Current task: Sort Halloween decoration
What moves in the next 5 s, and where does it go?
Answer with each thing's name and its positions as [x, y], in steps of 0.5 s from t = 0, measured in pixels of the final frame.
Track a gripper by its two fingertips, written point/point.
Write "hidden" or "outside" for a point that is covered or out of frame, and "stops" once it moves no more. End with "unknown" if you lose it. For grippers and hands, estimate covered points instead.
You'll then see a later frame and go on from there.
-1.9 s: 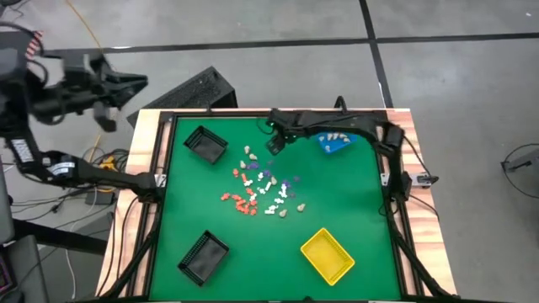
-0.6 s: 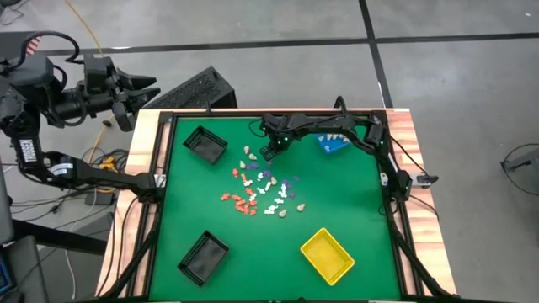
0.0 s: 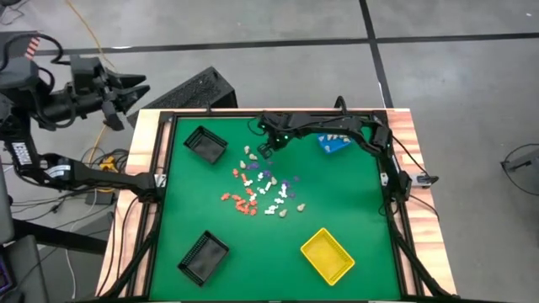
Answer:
robot's left gripper: [145, 77]/[149, 85] [131, 72]/[135, 79] [131, 71]/[135, 79] [131, 74]/[136, 81] [132, 75]/[137, 82] [132, 75]/[137, 82] [133, 78]/[138, 85] [136, 84]/[140, 90] stops
robot's right gripper: [271, 147]/[271, 147] [241, 138]/[241, 138] [229, 128]/[230, 128] [218, 139]/[219, 139] [218, 149]/[218, 148] [218, 150]/[223, 145] [266, 144]/[269, 137] [276, 159]/[279, 153] [265, 163]/[269, 157] [266, 166]/[270, 161] [269, 165]/[270, 164]

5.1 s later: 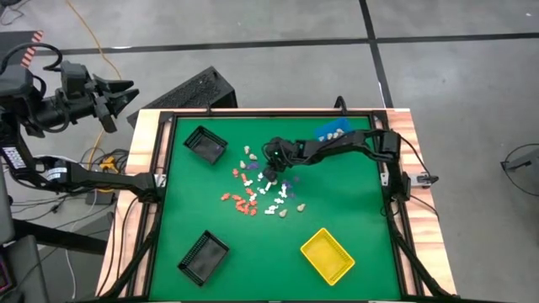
robot's right gripper: [269, 163]/[270, 163] [260, 149]/[261, 148] [221, 144]/[222, 143] [203, 144]/[204, 143] [211, 144]/[217, 136] [258, 160]/[260, 151] [256, 173]/[258, 164] [257, 171]/[258, 164] [260, 166]/[260, 166] [261, 157]/[262, 155] [269, 170]/[271, 160]

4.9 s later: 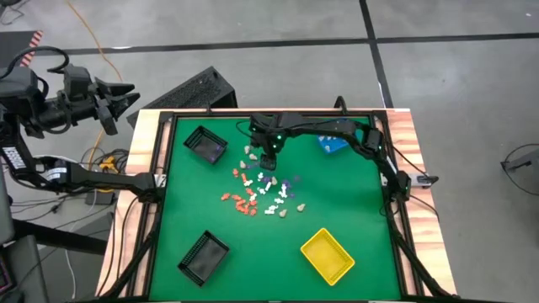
robot's right gripper: [265, 165]/[267, 155] [269, 175]/[271, 165] [269, 166]/[269, 165] [265, 162]/[265, 162] [257, 155]/[259, 149] [257, 161]/[259, 150] [257, 160]/[258, 152] [257, 157]/[258, 151] [259, 155]/[260, 155] [253, 149]/[253, 148] [259, 156]/[262, 144]

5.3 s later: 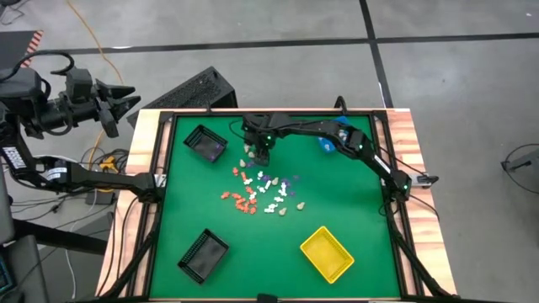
purple decoration: [296, 178] [296, 178] [296, 178] [296, 178] [296, 178] [296, 178] [296, 178] [296, 178] hidden hidden [376, 185]
robot's left gripper: [137, 89]/[142, 97] [171, 95]/[175, 101] [247, 138]/[247, 138] [256, 147]/[256, 147] [269, 170]/[269, 170] [280, 171]/[280, 171] [241, 141]/[241, 141] [200, 128]/[199, 134] [195, 125]/[195, 135] stops
robot's right gripper: [260, 157]/[262, 145] [259, 147]/[262, 135] [304, 96]/[310, 88] [319, 103]/[319, 102] [314, 114]/[315, 113] [320, 129]/[322, 127] [295, 180]/[297, 168] [296, 181]/[296, 168] [295, 182]/[294, 172] [296, 179]/[296, 178] [307, 170]/[308, 168]

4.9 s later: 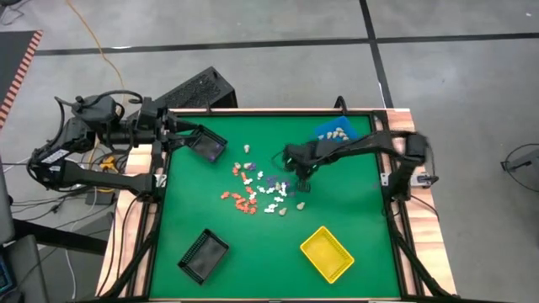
robot's left gripper: [196, 126]/[196, 135] [196, 123]/[196, 134] [195, 121]/[196, 130] [195, 121]/[196, 130] [195, 122]/[196, 130] [194, 117]/[196, 125] [188, 101]/[193, 110] [185, 94]/[190, 103] [185, 88]/[191, 98] [247, 115]/[247, 116] [261, 131]/[261, 131]
robot's right gripper: [299, 172]/[299, 171] [356, 184]/[362, 177] [374, 192]/[378, 179] [378, 196]/[380, 183] [369, 193]/[373, 182] [357, 184]/[360, 182] [370, 185]/[370, 185] [362, 187]/[363, 187] [376, 186]/[376, 186] [364, 188]/[364, 188] [370, 196]/[370, 196]

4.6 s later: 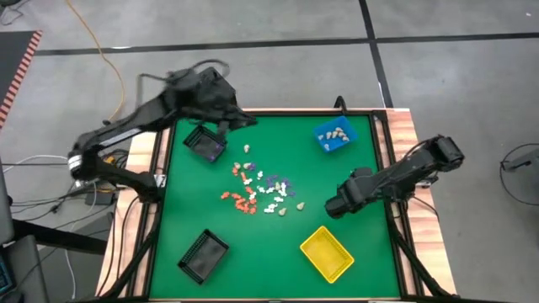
robot's left gripper: [257, 121]/[257, 121] [259, 129]/[259, 129] [253, 121]/[253, 121] [253, 117]/[253, 117] [254, 114]/[254, 114] [254, 110]/[254, 110] [255, 106]/[255, 106] [255, 106]/[255, 106] [255, 106]/[255, 106] [255, 106]/[255, 106] [256, 113]/[256, 113]
robot's right gripper: [370, 193]/[370, 193] [370, 194]/[370, 194] [375, 183]/[376, 182] [379, 187]/[379, 187] [374, 187]/[375, 187] [360, 188]/[360, 188] [375, 178]/[375, 178] [380, 183]/[380, 183] [381, 196]/[381, 196] [353, 191]/[353, 190] [328, 179]/[332, 176]

